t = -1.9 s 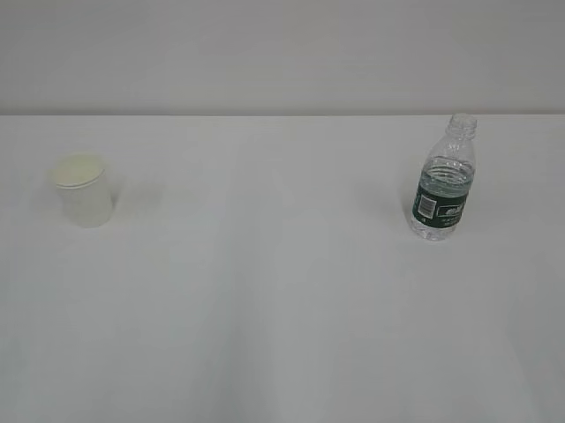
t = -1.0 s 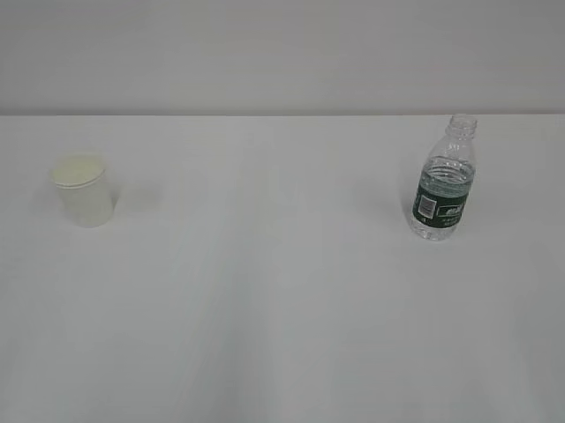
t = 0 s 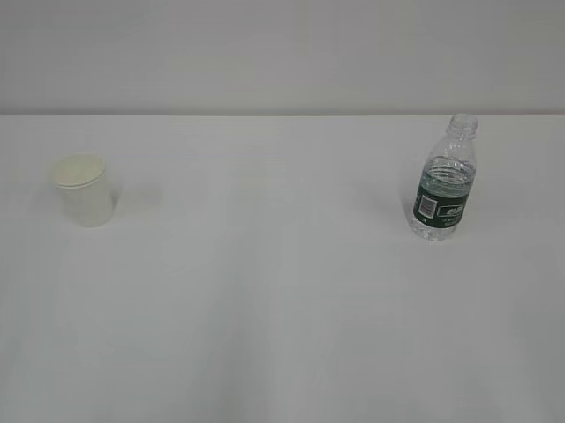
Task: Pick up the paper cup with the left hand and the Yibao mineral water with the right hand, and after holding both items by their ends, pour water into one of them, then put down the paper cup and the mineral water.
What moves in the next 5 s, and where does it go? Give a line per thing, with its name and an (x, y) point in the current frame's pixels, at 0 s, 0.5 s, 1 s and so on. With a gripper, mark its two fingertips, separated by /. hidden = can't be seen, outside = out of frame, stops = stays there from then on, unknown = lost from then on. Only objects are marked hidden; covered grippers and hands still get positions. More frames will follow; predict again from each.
robot's right gripper: outside outside outside outside outside outside outside outside outside (535, 241)/outside (512, 251)/outside

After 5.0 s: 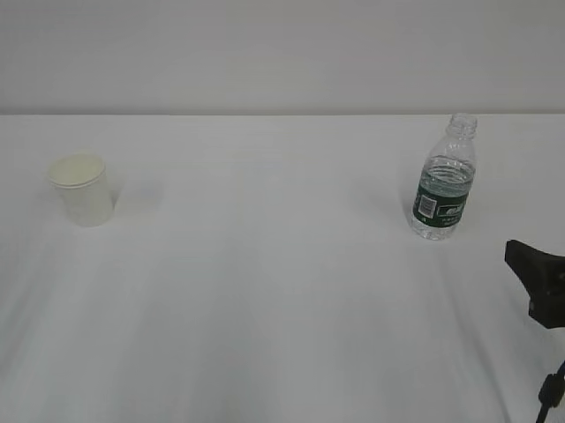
robot's left gripper: outside outside outside/(9, 246) outside/(13, 291) outside outside/(10, 280) outside/(25, 285) outside/(26, 283) outside/(27, 279) outside/(26, 279) outside/(31, 281)
robot's right gripper: (512, 252)/outside (505, 253)/(560, 243) (510, 245)/(563, 237) (508, 243)/(562, 237) (506, 243)/(560, 237) (499, 246)/(552, 238) (498, 247)/(551, 238) (495, 248)/(548, 238) (469, 277)/(517, 269) (459, 257)/(506, 249) (464, 234)/(513, 227)

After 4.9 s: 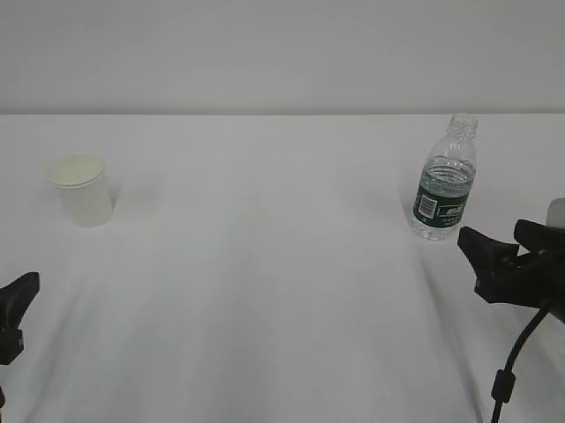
robot's right gripper: (463, 240)/(512, 232) (456, 253)/(505, 246) (445, 244)/(496, 237) (436, 239)/(488, 232) (426, 229)/(477, 222) (417, 227)/(465, 220) (417, 204)/(465, 199) (416, 201)/(463, 196) (418, 201)/(465, 197) (412, 208)/(457, 204) (408, 209)/(453, 205)

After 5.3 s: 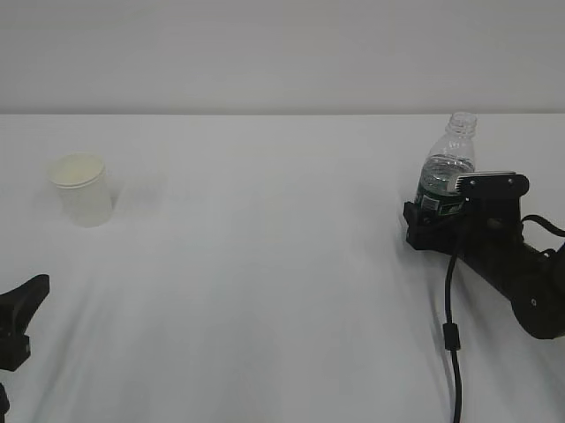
clear water bottle with green label: (445, 180) (445, 180) (445, 180) (449, 177) (443, 178) (430, 178) (424, 164) (426, 137) (426, 130) stops
robot's left gripper: outside/(40, 282) outside/(40, 282) outside/(41, 283) outside/(41, 283) outside/(41, 283) outside/(41, 283) outside/(41, 283) outside/(37, 282) outside/(46, 265) (19, 251)/(72, 257) (20, 238)/(74, 242)
robot's right gripper: (407, 210)/(452, 207) (405, 196)/(449, 193) (404, 196)/(446, 192) (407, 196)/(444, 193) (401, 198)/(434, 194) (391, 202)/(422, 195) (387, 190)/(418, 179) (388, 168)/(420, 155) (386, 160)/(418, 148) stops

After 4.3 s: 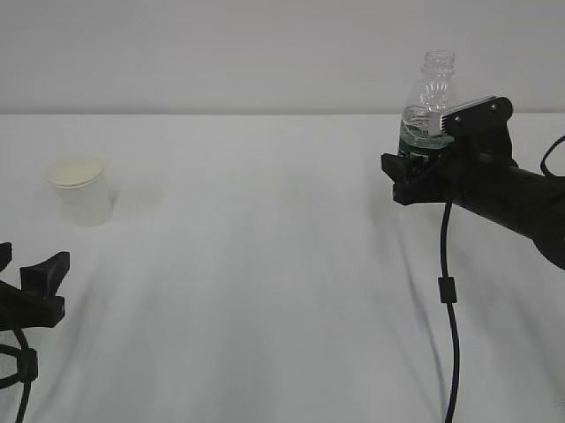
clear water bottle with green label: (426, 130) (425, 131) (424, 131) (421, 128) (415, 121) (409, 114) (405, 113) (402, 111) (400, 113) stops
robot's left gripper: (14, 253)/(62, 260) (19, 244)/(73, 249) (25, 234)/(77, 237) (27, 233)/(78, 236) (30, 235)/(80, 237) (34, 229)/(83, 232) (47, 227)/(94, 229) (43, 214)/(89, 215) (59, 217)/(103, 218) (45, 201)/(88, 201) (56, 194)/(97, 194)
robot's right gripper: (386, 161)/(418, 149) (385, 162)/(416, 149) (384, 162)/(416, 150) (384, 162)/(416, 150) (373, 163)/(403, 149) (365, 150)/(394, 133) (360, 148)/(388, 130) (357, 151)/(384, 133) (355, 154)/(382, 135) stops

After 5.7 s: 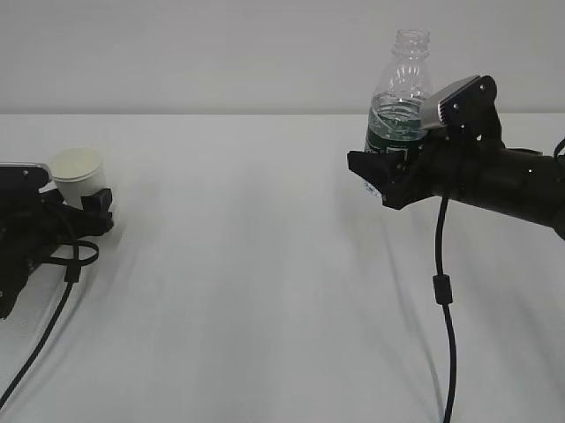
white paper cup: (81, 183) (84, 182) (85, 182) (88, 181) (94, 179) (101, 176) (120, 158) (141, 152) (149, 149) (141, 122) (136, 110)
clear water bottle with green label: (397, 117) (395, 120) (393, 121) (393, 123) (392, 125) (392, 127) (390, 130) (386, 136) (386, 132) (395, 101) (401, 85)
robot's left gripper: (65, 194)/(105, 194) (74, 193)/(114, 193) (77, 189)/(116, 189) (73, 187)/(110, 187) (77, 187)/(108, 187) (100, 180)/(129, 183) (121, 156)/(148, 163) (156, 159)/(177, 170) (169, 157)/(186, 171) (167, 133)/(184, 148) (161, 109)/(177, 126)
robot's right gripper: (352, 158)/(378, 140) (349, 163)/(374, 144) (347, 163)/(373, 144) (347, 165)/(372, 145) (346, 166)/(370, 146) (347, 169)/(372, 149) (347, 170)/(371, 150) (342, 179)/(365, 159) (339, 183)/(361, 162) (343, 148)/(367, 126) (349, 132)/(374, 107)

